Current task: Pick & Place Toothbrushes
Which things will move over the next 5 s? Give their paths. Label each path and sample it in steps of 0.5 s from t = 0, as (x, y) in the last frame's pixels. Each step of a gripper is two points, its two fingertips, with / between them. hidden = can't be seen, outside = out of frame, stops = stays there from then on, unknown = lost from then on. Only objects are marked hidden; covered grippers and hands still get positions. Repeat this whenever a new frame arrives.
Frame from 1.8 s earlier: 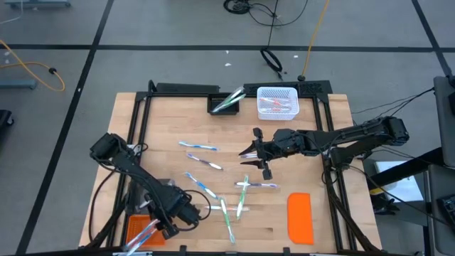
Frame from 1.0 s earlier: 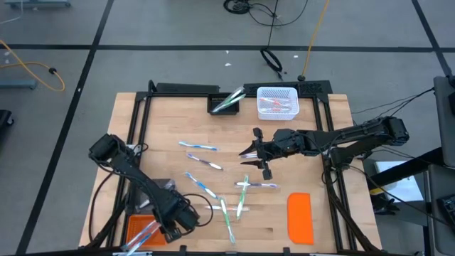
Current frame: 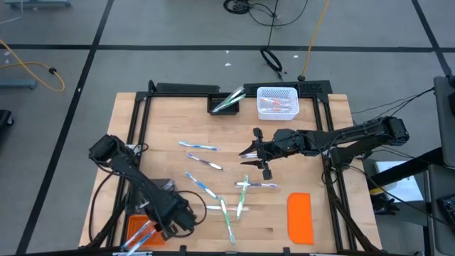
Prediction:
robot's left gripper: (148, 218)/(152, 225) (150, 219)/(154, 226) (150, 228)/(155, 235) (145, 216)/(149, 223) (153, 219)/(157, 226) (147, 227)/(151, 234) (156, 216)/(160, 223) (184, 182)/(186, 189) (197, 151)/(199, 158) (210, 141)/(213, 147) (225, 141)/(228, 147)
robot's right gripper: (241, 163)/(239, 155) (241, 163)/(239, 155) (241, 163)/(239, 155) (241, 163)/(239, 155) (241, 163)/(239, 155) (241, 163)/(239, 155) (242, 165)/(241, 157) (242, 165)/(241, 158) (246, 167)/(245, 160) (256, 154)/(256, 148) (265, 148)/(266, 142)

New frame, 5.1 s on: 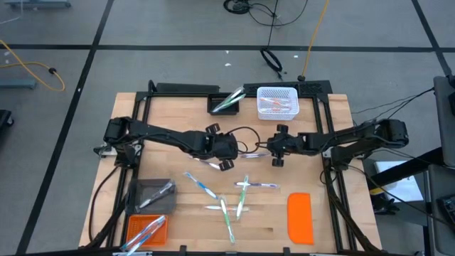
purple and white toothbrush: (258, 155) (258, 155) (257, 154) (250, 154) (244, 154) (237, 154) (232, 154) hidden hidden (200, 168) (177, 183)
robot's left gripper: (228, 140)/(230, 147) (231, 140)/(234, 147) (231, 140)/(234, 147) (232, 140)/(235, 147) (235, 144)/(237, 151) (236, 149)/(238, 156) (236, 153)/(237, 159) (235, 157)/(235, 157) (222, 157)/(222, 157) (195, 167)/(195, 167) (168, 187)/(168, 187)
robot's right gripper: (267, 148)/(267, 142) (266, 151)/(266, 146) (268, 156)/(269, 150) (269, 154)/(269, 154) (260, 155)/(260, 155) (253, 157)/(253, 157) (250, 157)/(250, 156) (250, 157)/(250, 155) (251, 162)/(250, 157) stops

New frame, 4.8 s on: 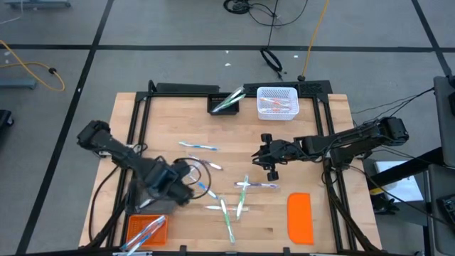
purple and white toothbrush: (181, 181) (172, 185) (163, 190) (156, 194) (157, 196) (157, 198) hidden hidden hidden hidden hidden
robot's left gripper: (176, 180)/(176, 180) (153, 202)/(153, 202) (144, 207)/(144, 207) (144, 202)/(145, 203) (140, 198)/(148, 203) (152, 191)/(158, 197) (166, 180)/(172, 186) (171, 173)/(177, 178) stops
robot's right gripper: (253, 163)/(252, 157) (253, 163)/(252, 157) (252, 163)/(252, 157) (252, 163)/(252, 157) (252, 163)/(252, 157) (240, 169)/(239, 163) (221, 160)/(221, 154) (213, 153)/(214, 148) (211, 150)/(212, 144) (213, 154)/(214, 148) (215, 154)/(215, 153)

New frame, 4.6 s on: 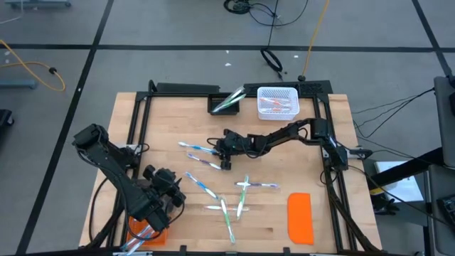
blue and white toothbrush: (198, 147) (195, 148) (193, 150) (192, 151) (196, 153) (199, 155) stops
robot's left gripper: (174, 171)/(180, 177) (174, 171)/(180, 177) (177, 169)/(183, 174) (183, 162)/(189, 167) (189, 154)/(195, 160) (191, 151)/(197, 156) (191, 153)/(197, 159) (192, 153)/(198, 159) (192, 155)/(198, 160) (194, 156)/(196, 158) (195, 158)/(195, 158)
robot's right gripper: (213, 154)/(214, 149) (215, 153)/(215, 153) (210, 154)/(210, 154) (215, 150)/(215, 150) (221, 151)/(221, 150) (221, 154)/(221, 153) (220, 155)/(220, 154) (219, 158)/(219, 158) (219, 154)/(219, 154) (219, 157)/(219, 157) (220, 158)/(220, 158)

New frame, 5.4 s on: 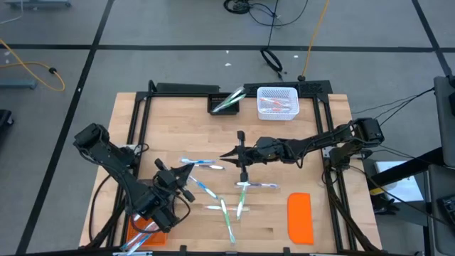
blue and white toothbrush: (198, 161) (185, 179) (173, 196) (162, 209) (151, 223) (141, 235) (139, 238) (139, 238) (139, 237) (138, 237) (136, 233)
robot's left gripper: (195, 163)/(195, 163) (191, 175)/(191, 175) (174, 196)/(174, 196) (150, 214)/(150, 214) (141, 221)/(141, 221) (142, 223)/(142, 223) (144, 226)/(144, 226) (151, 229)/(151, 229) (152, 235)/(152, 236) (142, 235)/(142, 235) (146, 226)/(146, 226)

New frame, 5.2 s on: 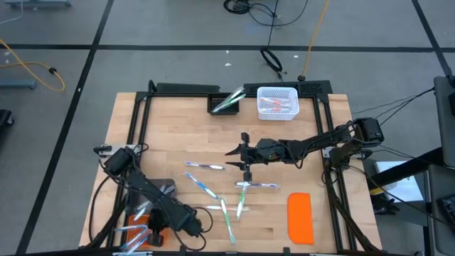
robot's left gripper: (145, 224)/(145, 224) (149, 228)/(149, 229) (144, 233)/(144, 233) (150, 229)/(150, 229) (148, 221)/(149, 229) (142, 217)/(144, 228) (163, 206)/(165, 217) (186, 179)/(189, 188) (194, 168)/(198, 176) (200, 166)/(203, 175) (204, 165)/(208, 174)
robot's right gripper: (225, 162)/(225, 156) (225, 162)/(225, 155) (225, 162)/(225, 155) (225, 162)/(225, 155) (225, 162)/(225, 155) (226, 162)/(225, 156) (230, 164)/(229, 157) (232, 165)/(232, 158) (227, 169)/(227, 163) (220, 172)/(220, 166) (221, 169)/(221, 164)

